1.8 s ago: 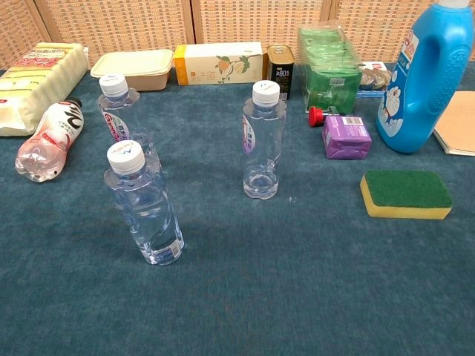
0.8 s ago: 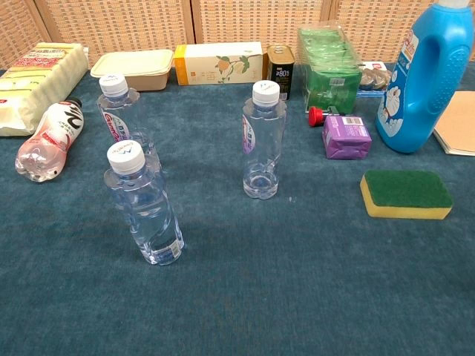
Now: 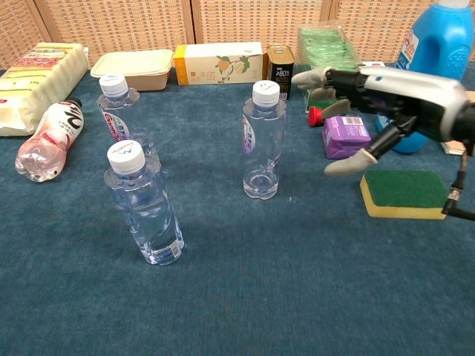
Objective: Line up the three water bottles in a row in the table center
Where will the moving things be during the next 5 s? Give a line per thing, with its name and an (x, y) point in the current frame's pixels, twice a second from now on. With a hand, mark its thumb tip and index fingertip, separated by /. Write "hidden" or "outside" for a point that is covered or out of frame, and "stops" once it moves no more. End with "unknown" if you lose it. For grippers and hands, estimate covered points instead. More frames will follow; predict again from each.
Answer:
clear water bottle with white cap: (263, 142) (263, 142) (271, 140) (322, 135) (349, 141) (327, 149) (307, 151) (317, 151) (324, 151) stops
right robot hand: (326, 171)/(293, 79) (272, 163)/(256, 86) (264, 156)/(265, 95) (312, 150)/(314, 90) (341, 158)/(338, 94) (370, 151)/(355, 69) (396, 138)/(370, 40) outside outside outside outside

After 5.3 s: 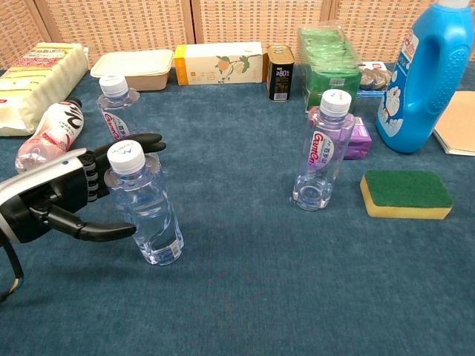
clear water bottle with white cap: (145, 205) (146, 200) (163, 143) (231, 130) (260, 142) (263, 151) (261, 152) (255, 154) stops
left robot hand: (134, 228)/(160, 137) (157, 208)/(163, 161) (174, 144)/(183, 108) (247, 130)/(244, 91) (277, 144)/(272, 103) (280, 156)/(276, 111) (278, 157)/(276, 112) (270, 156)/(276, 92) (261, 133)/(265, 40) outside outside

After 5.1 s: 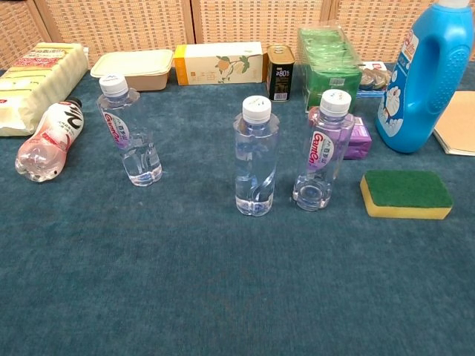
clear water bottle with white cap: (129, 131) (129, 131) (129, 131) (128, 132) (134, 142) (159, 153) (177, 158) (187, 163) (185, 160) stops
left robot hand: outside (77, 114)/(86, 33) (112, 140)/(114, 72) (139, 146)/(141, 99) (151, 155)/(153, 120) (177, 171)/(178, 131) (195, 177)/(199, 136) (205, 182)/(213, 140) (201, 186)/(214, 117) (197, 189)/(210, 112) (174, 172)/(189, 89)

